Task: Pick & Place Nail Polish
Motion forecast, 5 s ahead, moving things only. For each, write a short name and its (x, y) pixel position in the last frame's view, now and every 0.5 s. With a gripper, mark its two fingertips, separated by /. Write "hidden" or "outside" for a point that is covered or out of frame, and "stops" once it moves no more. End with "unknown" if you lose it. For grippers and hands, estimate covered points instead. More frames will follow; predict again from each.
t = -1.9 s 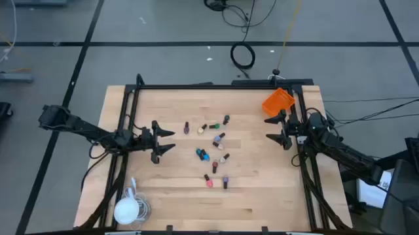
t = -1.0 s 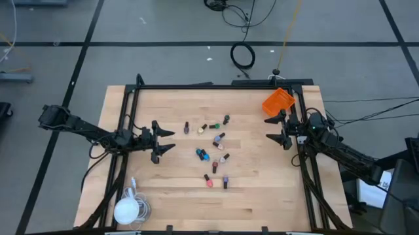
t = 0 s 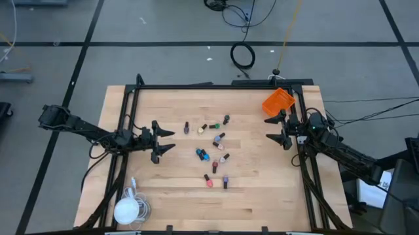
robot's left gripper: (176, 134)/(176, 145) (176, 134)/(176, 145) (176, 134)/(177, 145) (174, 127)/(176, 137) (179, 113)/(187, 118) (184, 116)/(192, 119) (183, 122)/(191, 125) (180, 123)/(185, 124) (188, 119)/(189, 120) (184, 118)/(185, 128) (185, 121)/(185, 130)

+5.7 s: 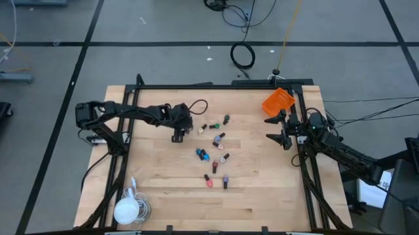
dark purple nail polish bottle: (187, 128) (187, 128) hidden hidden hidden hidden hidden hidden hidden hidden (217, 129)
robot's left gripper: (188, 122)/(187, 131) (186, 122)/(184, 131) (188, 124)/(187, 132) (193, 128)/(194, 136) (196, 122)/(198, 131) (193, 127)/(199, 132) (192, 125)/(199, 131) (193, 128)/(199, 134) (194, 128)/(197, 136) (197, 131)/(198, 132) (212, 123)/(212, 125)

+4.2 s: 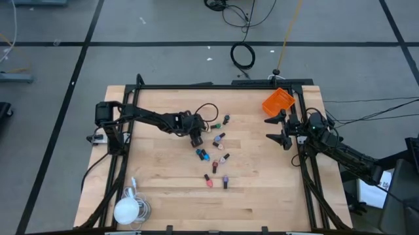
dark purple nail polish bottle: hidden hidden (217, 129) (227, 127) (230, 124) (229, 121) (234, 121) (238, 122) (238, 122) (237, 124) (234, 126)
robot's left gripper: (195, 131)/(197, 136) (198, 130)/(199, 131) (218, 131)/(218, 132) (227, 129)/(226, 131) (231, 125)/(230, 127) (230, 121)/(230, 123) (233, 120)/(232, 122) (239, 124)/(239, 126) (240, 123)/(239, 125) (240, 126)/(240, 128) (241, 119)/(241, 126)
robot's right gripper: (266, 135)/(264, 122) (266, 135)/(264, 122) (266, 135)/(264, 122) (267, 132)/(266, 118) (273, 125)/(269, 115) (268, 116)/(270, 106) (248, 130)/(251, 117) (231, 126)/(235, 113) (231, 126)/(233, 116) (231, 128)/(231, 123) (230, 128)/(231, 123)

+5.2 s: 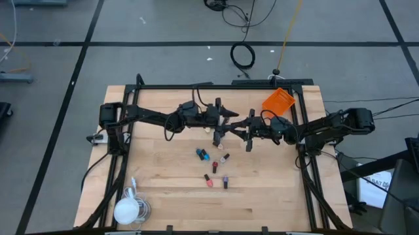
robot's left gripper: (240, 116)/(240, 126) (230, 105)/(233, 116) (217, 97)/(222, 106) (215, 96)/(220, 104) (210, 107)/(215, 115) (207, 118)/(208, 126) (207, 117)/(206, 126) (216, 127)/(216, 136) (209, 127)/(211, 135) (211, 130)/(211, 139) (210, 132)/(210, 140)
robot's right gripper: (230, 129)/(230, 124) (244, 115)/(247, 112) (269, 107)/(272, 105) (266, 109)/(276, 105) (254, 111)/(261, 105) (247, 116)/(252, 108) (246, 121)/(250, 113) stops

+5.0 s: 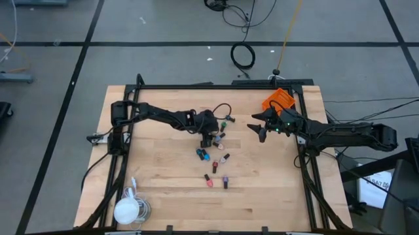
dark teal nail polish bottle: (230, 119) (230, 119) (230, 119) (230, 119) (230, 119) (230, 119) (229, 119) (229, 119) (229, 116) (238, 108) (249, 102)
robot's left gripper: (210, 132)/(210, 140) (210, 133)/(210, 136) (223, 118)/(223, 119) (222, 114)/(222, 114) (213, 105)/(214, 107) (209, 96)/(215, 103) stops
robot's right gripper: (247, 124)/(251, 116) (247, 124)/(251, 116) (239, 126)/(241, 119) (233, 127)/(235, 120) (237, 128)/(241, 120) (231, 127)/(235, 118) (230, 124)/(233, 116) (230, 123)/(231, 119) (230, 121)/(230, 120) (237, 107)/(238, 105) (260, 102)/(261, 101)

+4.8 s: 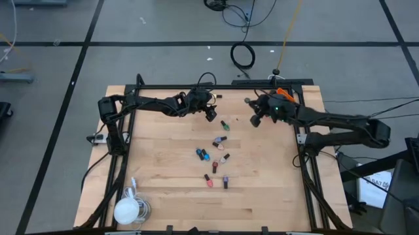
dark teal nail polish bottle: (249, 102) hidden hidden (268, 99) (250, 128) (250, 141) hidden hidden hidden hidden hidden
robot's right gripper: (250, 104)/(251, 102) (272, 106)/(273, 106) (274, 107)/(276, 106) (266, 101)/(268, 100) (247, 129)/(247, 127) (257, 146)/(255, 144) (260, 114)/(261, 113) (276, 106)/(277, 105) (272, 108)/(279, 105) (268, 106)/(275, 103) (263, 105)/(269, 102)

